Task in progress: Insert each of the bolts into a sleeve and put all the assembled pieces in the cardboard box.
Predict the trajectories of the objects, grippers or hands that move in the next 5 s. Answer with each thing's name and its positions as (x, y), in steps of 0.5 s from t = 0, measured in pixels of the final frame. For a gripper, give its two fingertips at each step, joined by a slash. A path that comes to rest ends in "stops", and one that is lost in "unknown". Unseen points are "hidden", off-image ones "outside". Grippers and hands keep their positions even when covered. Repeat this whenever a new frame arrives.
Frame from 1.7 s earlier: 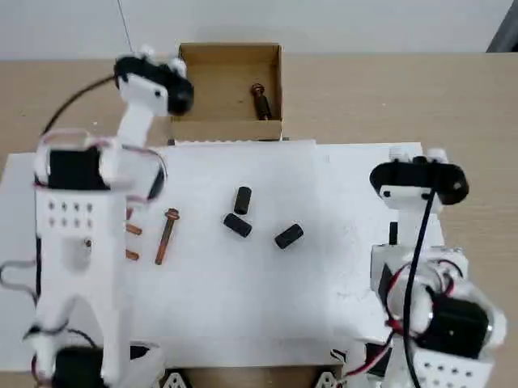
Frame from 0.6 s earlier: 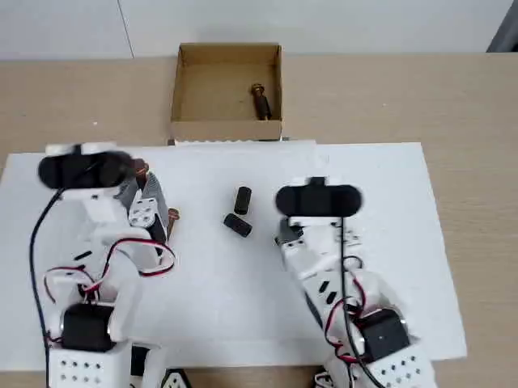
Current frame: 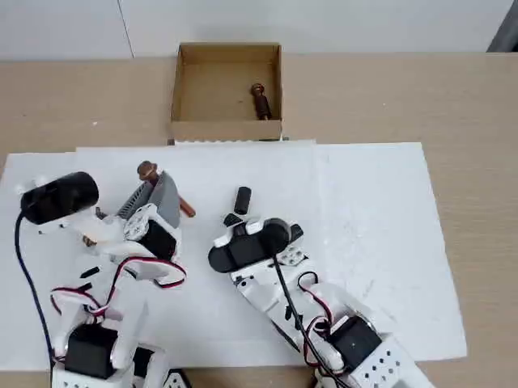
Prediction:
copper bolt: (166, 189) (184, 188) (195, 191) (204, 198) (212, 205) (222, 216) (228, 228) (230, 232) hidden (278, 198) hidden
black sleeve: (238, 231) (229, 228) (227, 226) (227, 224) (228, 222) (227, 222) (226, 223) (230, 221) (250, 208) (283, 200) (303, 207)
left gripper: (151, 178)/(164, 171) (168, 177)/(182, 169) (180, 180)/(194, 172) (189, 185)/(203, 179) (197, 191)/(212, 185) (207, 201)/(223, 196) (211, 202)/(249, 206) (200, 192)/(251, 202) (166, 170)/(209, 179) (131, 174)/(138, 174) (138, 205)/(145, 205)
right gripper: (231, 237)/(245, 227) (224, 233)/(236, 220) (222, 231)/(233, 217) (222, 230)/(234, 216) (223, 228)/(236, 214) (223, 227)/(235, 213) (223, 228)/(235, 214) (225, 226)/(237, 211) (243, 213)/(256, 199) (276, 204)/(291, 195) (294, 208)/(309, 204)

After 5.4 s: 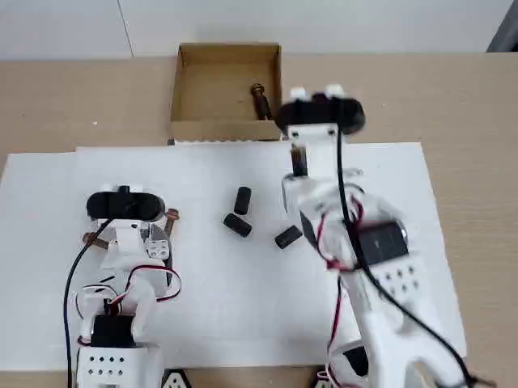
copper bolt: (299, 158) (264, 110) hidden hidden hidden hidden (255, 97) stops
black sleeve: (300, 163) (264, 110) hidden hidden hidden hidden hidden (257, 90) stops
right gripper: (291, 172)/(308, 167) (261, 120)/(275, 113) (254, 106)/(268, 99) (248, 95)/(263, 88) (248, 100)/(265, 92) (248, 104)/(267, 95) (253, 112)/(274, 103) (271, 139)/(294, 130) (286, 218)/(308, 208) (282, 224)/(304, 212) (278, 229)/(300, 216)

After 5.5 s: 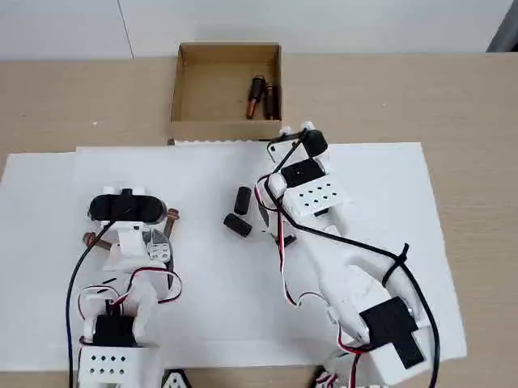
black sleeve: (289, 236) (289, 236) (289, 238) (289, 236) (291, 229) (295, 229) hidden (337, 193) hidden hidden hidden
right gripper: (274, 234)/(296, 221) (274, 240)/(292, 223) (287, 245)/(288, 228) (289, 243)/(287, 228) (292, 237)/(290, 221) (297, 234)/(296, 219) (307, 221)/(315, 210) (327, 208)/(343, 205) (313, 234)/(328, 230) (304, 235)/(319, 230) (298, 235)/(313, 230)

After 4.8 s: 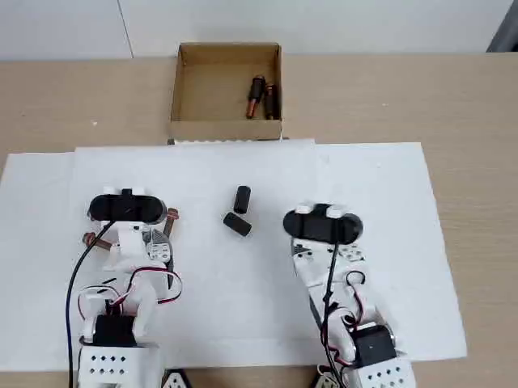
copper bolt: (167, 236) (167, 236) (167, 236) (167, 236) (167, 236) (167, 236) (167, 236) (167, 236) (167, 235) (147, 210) hidden
left gripper: (146, 209)/(154, 208) (146, 209)/(154, 208) (132, 201)/(158, 202) (130, 180)/(161, 185) (139, 201)/(166, 210) (146, 214)/(171, 223) (153, 226)/(176, 236) (158, 222)/(177, 231) (163, 223)/(176, 229) (145, 192)/(156, 195) (140, 196)/(151, 198)
right gripper: (298, 235)/(313, 230) (298, 235)/(313, 230) (298, 235)/(313, 230) (298, 235)/(313, 230) (298, 235)/(313, 230) (298, 235)/(313, 230) (298, 235)/(313, 230) (298, 235)/(313, 230) (298, 235)/(313, 230) (302, 225)/(317, 220) (296, 222)/(312, 217)

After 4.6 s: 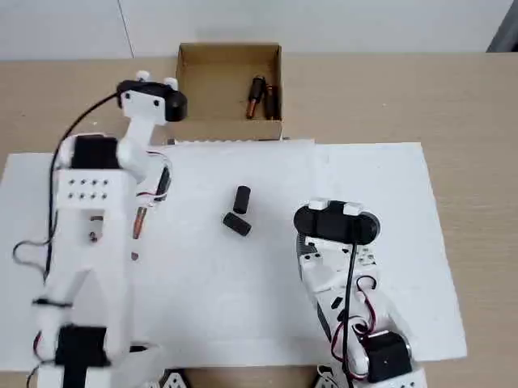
copper bolt: (144, 208) hidden hidden (142, 220) (158, 212) (176, 214) (195, 220) (207, 225) (217, 233) (227, 245) (231, 252)
black sleeve: hidden hidden (294, 211) (269, 215) (242, 236) (235, 243) (234, 246) (234, 247) (234, 247) stops
left gripper: (142, 189)/(153, 192) (139, 197)/(151, 199) (136, 205)/(149, 206) (126, 208)/(142, 203) (137, 205)/(151, 194) (155, 206)/(169, 195) (174, 209)/(189, 199) (188, 213)/(203, 204) (200, 219)/(215, 212) (212, 230)/(227, 226) (214, 236)/(237, 240)
right gripper: (302, 225)/(317, 220) (295, 221)/(310, 216) (288, 218)/(303, 212) (263, 222)/(278, 215) (237, 244)/(251, 233) (231, 251)/(244, 240) (229, 253)/(242, 243) (229, 254)/(242, 243) (228, 255)/(241, 244) stops

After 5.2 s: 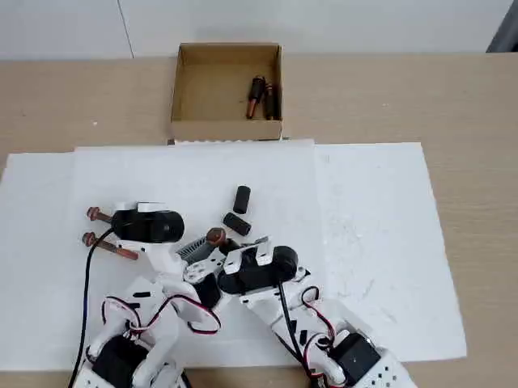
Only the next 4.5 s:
copper bolt: (231, 252) (238, 257) (241, 260) (246, 257) (256, 223) (249, 156) (238, 98) hidden hidden (241, 94)
black sleeve: (230, 249) hidden (236, 255) (240, 250) (251, 217) (248, 156) (237, 97) hidden hidden hidden
left gripper: (213, 236)/(240, 245) (202, 225)/(254, 230) (175, 213)/(190, 213) (169, 230)/(175, 229) (170, 237)/(175, 236) stops
right gripper: (226, 259)/(239, 247) (227, 257)/(240, 246) (229, 259)/(242, 248) (233, 256)/(247, 245) (245, 224)/(259, 214) (240, 158)/(255, 152) (231, 101)/(247, 95) (226, 92)/(241, 86) (225, 96)/(243, 87) (223, 95)/(247, 83)

